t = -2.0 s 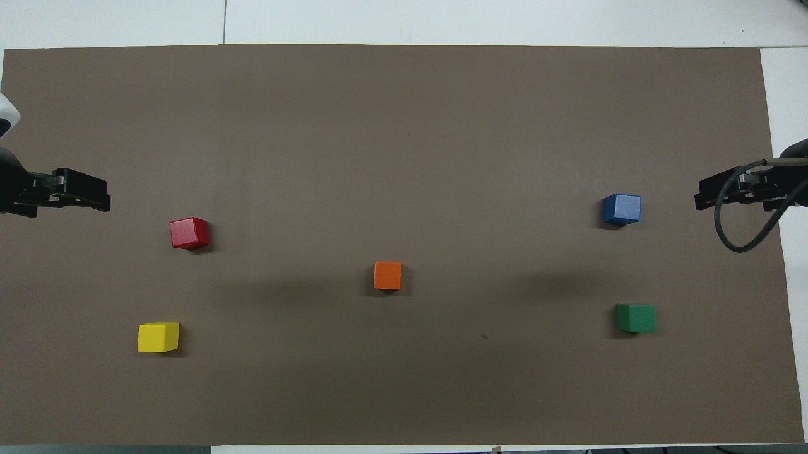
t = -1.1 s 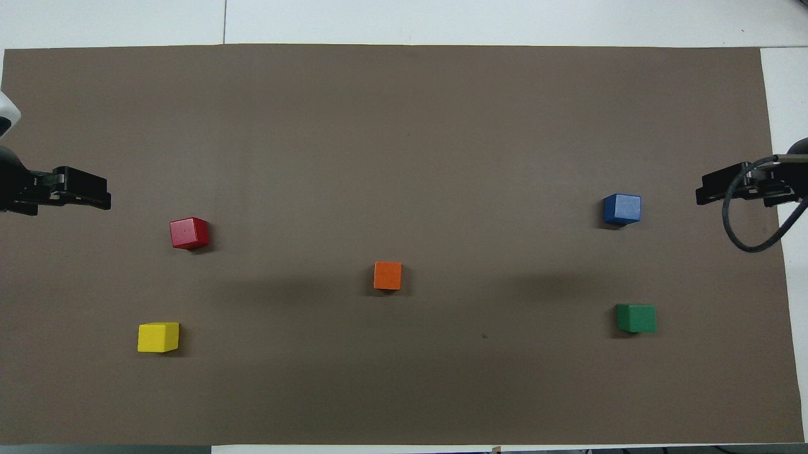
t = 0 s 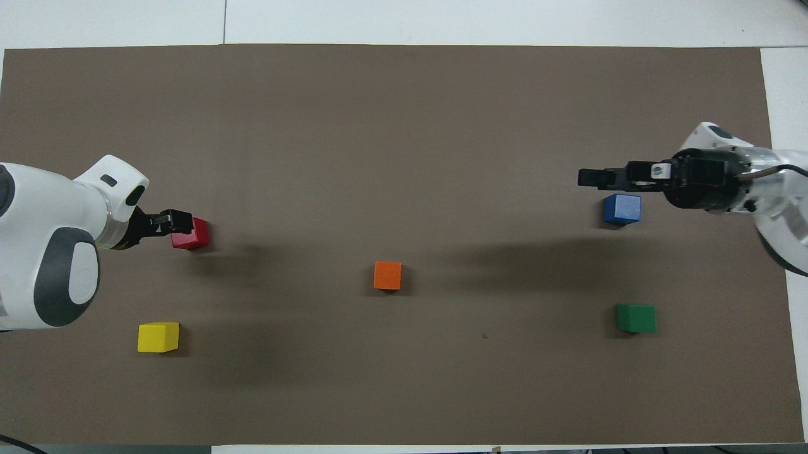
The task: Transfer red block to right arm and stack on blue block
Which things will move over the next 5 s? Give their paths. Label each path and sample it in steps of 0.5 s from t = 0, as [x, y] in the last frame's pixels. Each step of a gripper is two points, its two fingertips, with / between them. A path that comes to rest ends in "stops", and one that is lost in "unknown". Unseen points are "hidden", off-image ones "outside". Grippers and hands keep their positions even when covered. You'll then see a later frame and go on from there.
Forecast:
red block: [189, 233] [189, 233] [189, 233] [206, 231] [228, 229] [291, 233] [332, 217] [358, 207] [406, 231] [418, 229] [424, 227]
robot's left gripper: [185, 226]/[136, 236] [201, 225]/[155, 234] [207, 231]/[169, 239] [206, 232]/[180, 242] [236, 211]/[214, 235] [312, 215]/[300, 253] [340, 191]/[341, 232] [383, 196]/[395, 233] [412, 215]/[424, 250] [420, 209]/[434, 242] [426, 206]/[440, 238]
robot's right gripper: [581, 177]/[625, 171] [434, 195]/[475, 193] [377, 228]/[419, 221] [394, 223]/[435, 208] stops

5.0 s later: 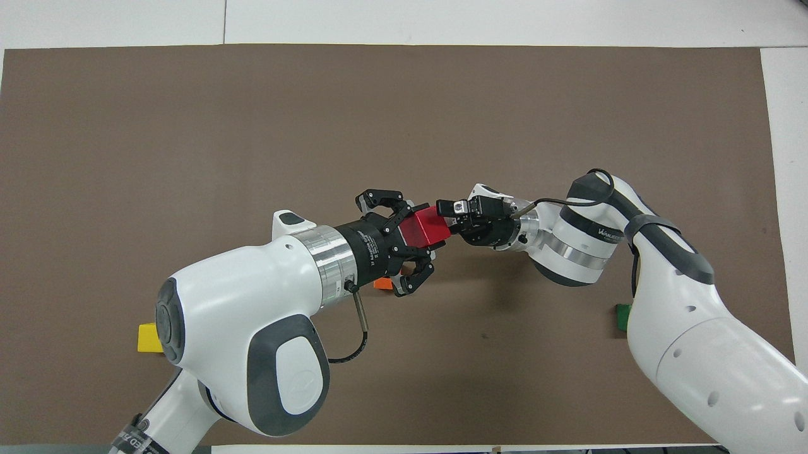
red block: [424, 227] [424, 224] [424, 223] [417, 222] [417, 216] [436, 192] [504, 184] [557, 205] [617, 211] [670, 199] [681, 185]
robot's left gripper: [426, 206]/[440, 239] [427, 201]/[441, 234] [420, 191]/[442, 243] [399, 183]/[425, 243] [327, 183]/[343, 247] [233, 185]/[236, 245] [175, 182]/[157, 238] [136, 175]/[97, 223] [127, 208]/[67, 233] [134, 209]/[68, 218] [132, 205]/[63, 211]
robot's right gripper: [400, 224]/[437, 208] [400, 219]/[421, 208] [398, 217]/[418, 206] [395, 215]/[414, 204] [393, 208]/[411, 195] [412, 191]/[416, 169] [490, 182]/[483, 159] [559, 201]/[536, 187] [624, 204]/[593, 196] [683, 190]/[652, 185] [691, 171]/[660, 166]

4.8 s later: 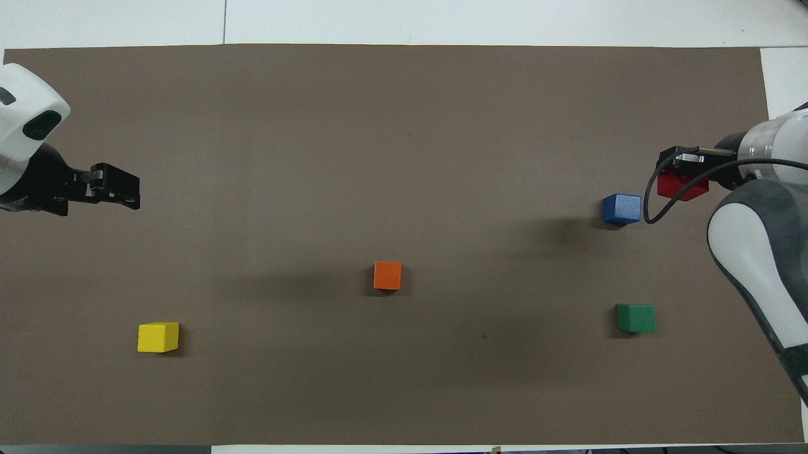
red block: [683, 184] [676, 185] [662, 188] [649, 199] [638, 209] stops
robot's right gripper: [694, 172]/[663, 166] [688, 173]/[656, 170] [675, 177]/[645, 173] [663, 184]/[635, 179] [653, 199]/[626, 194] stops

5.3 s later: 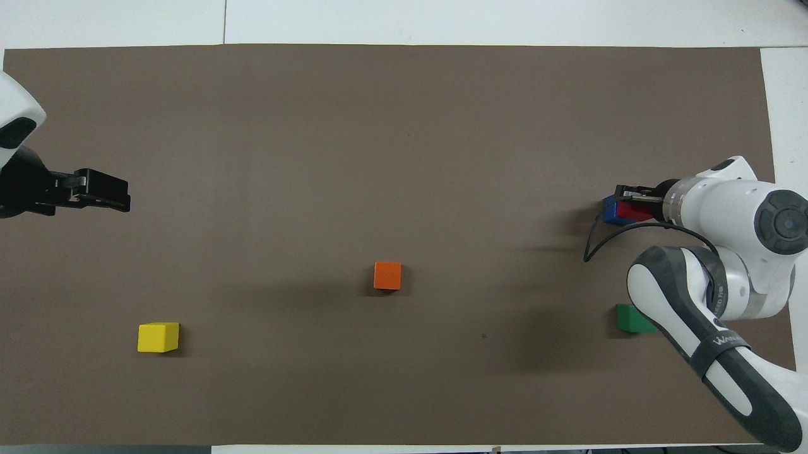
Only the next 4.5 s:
robot's right gripper: [651, 196]/[624, 192] [651, 197]/[624, 192] [655, 200]/[620, 194] [660, 205]/[614, 197] [686, 191]/[635, 185] [734, 193]/[674, 191] [766, 218]/[700, 218] [792, 206]/[721, 205] [788, 196]/[718, 196] [788, 196]/[718, 196]

